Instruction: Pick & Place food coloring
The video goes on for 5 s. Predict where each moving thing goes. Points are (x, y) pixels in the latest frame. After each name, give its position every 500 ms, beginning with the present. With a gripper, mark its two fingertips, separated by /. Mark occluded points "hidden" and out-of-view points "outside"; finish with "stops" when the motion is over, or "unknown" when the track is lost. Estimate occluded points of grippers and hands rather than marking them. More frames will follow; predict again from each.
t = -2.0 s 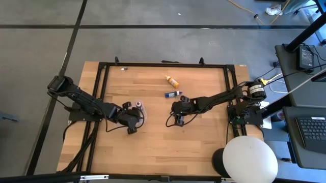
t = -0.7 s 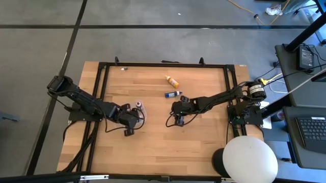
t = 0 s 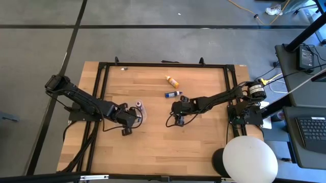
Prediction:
robot's left gripper: (132, 120)/(133, 123) (132, 119)/(133, 123) (132, 120)/(133, 124) (136, 111)/(137, 115) (141, 108)/(142, 113) (144, 112)/(144, 116) (151, 113)/(151, 117) stops
robot's right gripper: (173, 116)/(175, 109) (173, 116)/(175, 109) (173, 116)/(174, 110) (174, 115)/(175, 112) (170, 113)/(170, 111) (153, 114)/(153, 112) (150, 114)/(150, 112) (152, 115)/(152, 113) stops

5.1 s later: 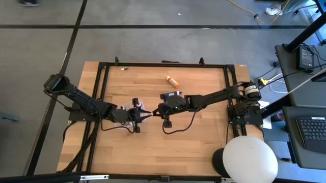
dark purple food coloring bottle: (153, 113) (153, 113) hidden hidden hidden hidden hidden (122, 110) stops
robot's left gripper: (151, 113)/(152, 115) (151, 113)/(151, 115) (140, 115)/(140, 117) (135, 118)/(136, 120) (135, 118)/(136, 120) (136, 118)/(137, 121) (143, 114)/(143, 118) (144, 113)/(145, 117) stops
robot's right gripper: (153, 115)/(153, 113) (153, 114)/(153, 108) (168, 109)/(169, 103) (171, 109)/(173, 103) (176, 109)/(178, 104) (180, 106)/(184, 100) (186, 103)/(191, 97) (186, 105)/(193, 101) (185, 109)/(191, 106) (186, 109)/(189, 107) (183, 107)/(185, 105)

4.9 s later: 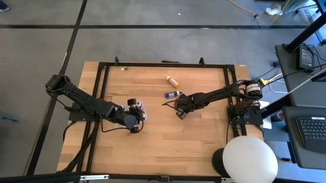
dark red food coloring bottle: hidden (160, 100) (151, 104) (147, 111) (147, 113) (147, 113) (146, 114) (146, 114) (147, 113) hidden hidden
robot's left gripper: (144, 113)/(145, 117) (151, 114)/(151, 118) (152, 109)/(153, 113) (152, 109)/(153, 113) (152, 114)/(152, 118) (152, 112)/(152, 119) (151, 112)/(152, 119) (151, 113)/(151, 116) (151, 112)/(152, 115) (148, 107)/(149, 109) (133, 115)/(134, 117)
robot's right gripper: (185, 108)/(186, 107) (164, 99)/(166, 97) (146, 106)/(146, 102) (147, 114)/(146, 110) (146, 116)/(145, 113) (146, 116)/(145, 113) (145, 117)/(144, 114) (145, 117)/(144, 114) (147, 119)/(145, 111) (162, 118)/(161, 108) (165, 110)/(165, 101)

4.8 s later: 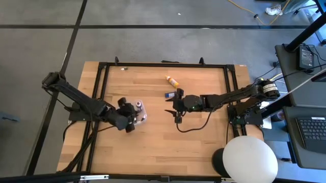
robot's left gripper: (139, 112)/(139, 114) (133, 117)/(134, 119) (132, 117)/(133, 120) (133, 114)/(134, 117) (132, 116)/(134, 120) (133, 108)/(135, 112) (131, 90)/(134, 94) (131, 87)/(134, 91) stops
robot's right gripper: (165, 110)/(165, 102) (164, 110)/(165, 101) (165, 110)/(165, 101) (165, 110)/(165, 101) (165, 110)/(165, 101) (165, 110)/(165, 101) (169, 108)/(170, 99) (175, 104)/(176, 96) (176, 99)/(176, 92) (178, 97)/(178, 90) (179, 97)/(178, 90)

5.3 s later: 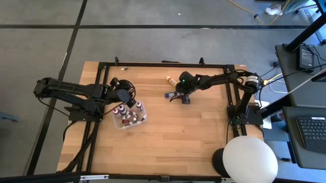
blue food coloring bottle: (173, 95) (173, 95) hidden hidden (155, 97) (153, 98) (151, 100) stops
robot's left gripper: (131, 87)/(134, 91) (131, 87)/(134, 91) (131, 87)/(134, 91) (132, 91)/(135, 95) (132, 93)/(135, 98) (132, 93)/(135, 97) (132, 93)/(135, 97) (132, 93)/(135, 97) (132, 93)/(135, 97) (133, 94)/(135, 98) (144, 99)/(145, 104)
robot's right gripper: (178, 98)/(177, 92) (178, 97)/(178, 94) (176, 93)/(176, 89) (163, 86)/(160, 86) (156, 93)/(153, 94) (151, 93)/(147, 95) (151, 95)/(146, 97) (151, 94)/(146, 97) (149, 96)/(142, 100) (159, 102)/(152, 99) (174, 126)/(168, 118)

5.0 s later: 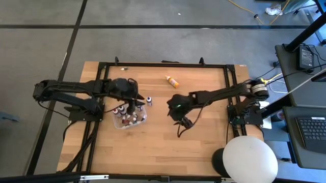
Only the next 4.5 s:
blue food coloring bottle: (149, 101) (149, 101) (149, 101) (149, 101) (149, 101) (149, 101) (149, 101) (149, 100) (146, 99) (135, 102)
robot's left gripper: (144, 99)/(145, 104) (153, 91)/(153, 96) (155, 90)/(155, 95) (151, 93)/(151, 98) (151, 95)/(151, 100) (150, 95)/(150, 100) (150, 97)/(150, 102) (149, 98)/(149, 102) (149, 94)/(149, 98) (136, 99)/(136, 103)
robot's right gripper: (174, 126)/(168, 118) (173, 119)/(169, 109) (176, 121)/(173, 111) stops

